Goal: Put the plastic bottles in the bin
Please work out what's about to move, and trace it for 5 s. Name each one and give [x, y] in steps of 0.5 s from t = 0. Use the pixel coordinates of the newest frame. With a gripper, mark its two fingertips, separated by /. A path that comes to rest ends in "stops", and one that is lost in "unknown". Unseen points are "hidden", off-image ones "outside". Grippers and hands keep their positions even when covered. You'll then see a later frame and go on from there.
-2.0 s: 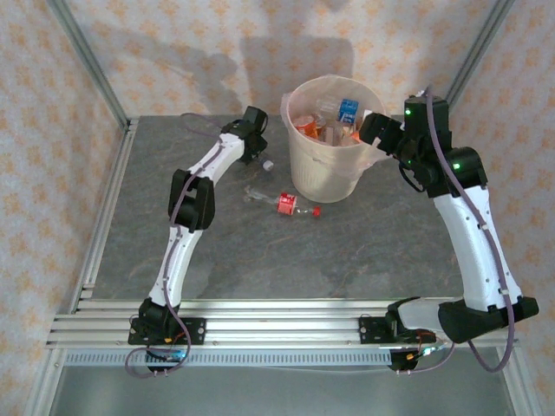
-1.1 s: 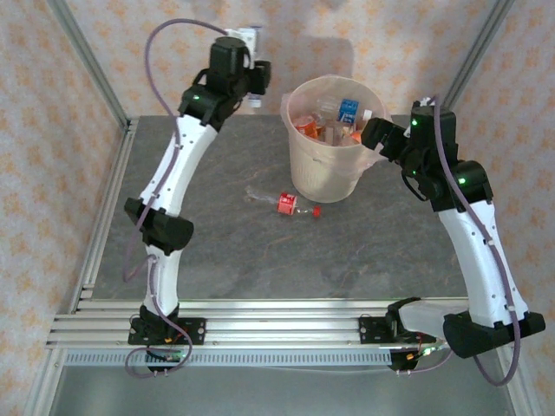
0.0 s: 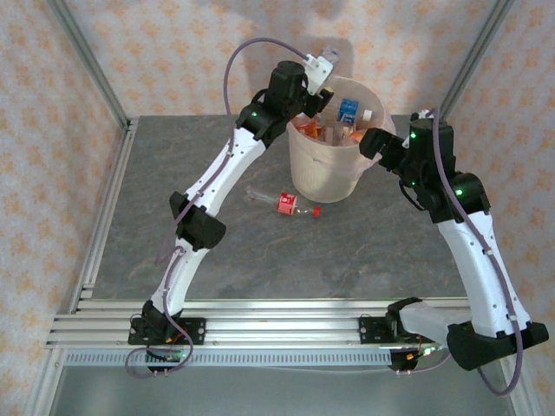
clear bottle with purple label: [316, 81] [322, 96] stops
cola bottle with red label: [282, 203] [282, 203] [282, 203] [282, 203] [282, 203] [282, 203] [281, 204] [281, 205] [280, 205] [277, 208] [264, 197]
left gripper: [304, 81]/[327, 90] [292, 76]/[333, 96] [292, 76]/[334, 95] [240, 75]/[289, 78] [158, 126]/[211, 111] [117, 189]/[164, 158] [123, 207]/[168, 175] [127, 218]/[170, 185] [127, 220]/[169, 187] stops
right gripper: [369, 132]/[414, 143] [369, 132]/[414, 143] [368, 132]/[413, 143] [348, 143]/[395, 147] [297, 176]/[339, 164] [255, 210]/[279, 172] [257, 213]/[276, 180] [258, 215]/[273, 185] [260, 215]/[272, 188] [260, 213]/[270, 194] [245, 196]/[258, 181]

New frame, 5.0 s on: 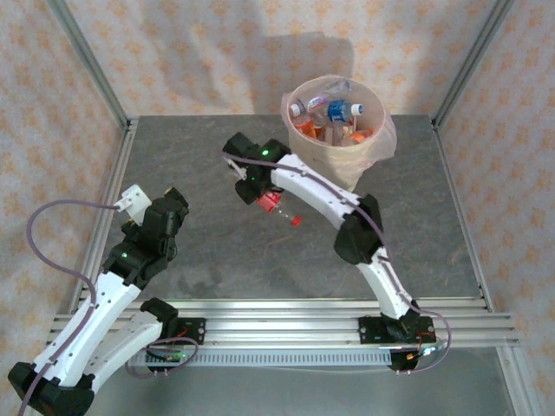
cola bottle with red label: [264, 197] [298, 117] [347, 75] [340, 94] [336, 119] [336, 118] [336, 118] [342, 122] [342, 121] [338, 118] [337, 117]
left gripper: [127, 223]/[169, 190] [132, 219]/[176, 188] [142, 210]/[190, 187] [146, 206]/[197, 186] [148, 205]/[200, 185] [151, 205]/[202, 185] [153, 205]/[204, 185] [154, 205]/[205, 185] [154, 205]/[205, 185] [152, 205]/[204, 185] [144, 205]/[196, 183]
right gripper: [245, 196]/[258, 181] [287, 103]/[310, 103] [343, 58]/[366, 71] [340, 77]/[361, 90] [335, 85]/[373, 104] [332, 67]/[374, 83] [332, 68]/[373, 80] [344, 85]/[378, 92] [342, 86]/[376, 94] [336, 76]/[375, 87] [351, 102]/[397, 113]

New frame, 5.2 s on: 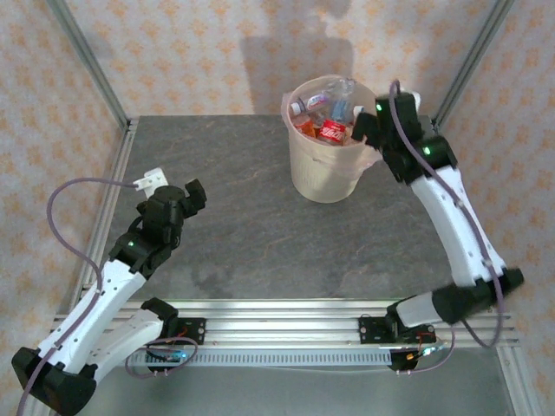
left gripper: [140, 205]/[192, 182] [123, 216]/[170, 189] [119, 225]/[162, 198] [124, 218]/[166, 198] [134, 212]/[175, 198] [146, 205]/[187, 195] [155, 200]/[196, 193] stops
right gripper: [360, 118]/[408, 128] [380, 187]/[434, 209] [377, 202]/[424, 219] [376, 203]/[422, 213] [381, 195]/[424, 204] [376, 192]/[418, 201] [369, 193]/[412, 201] stops

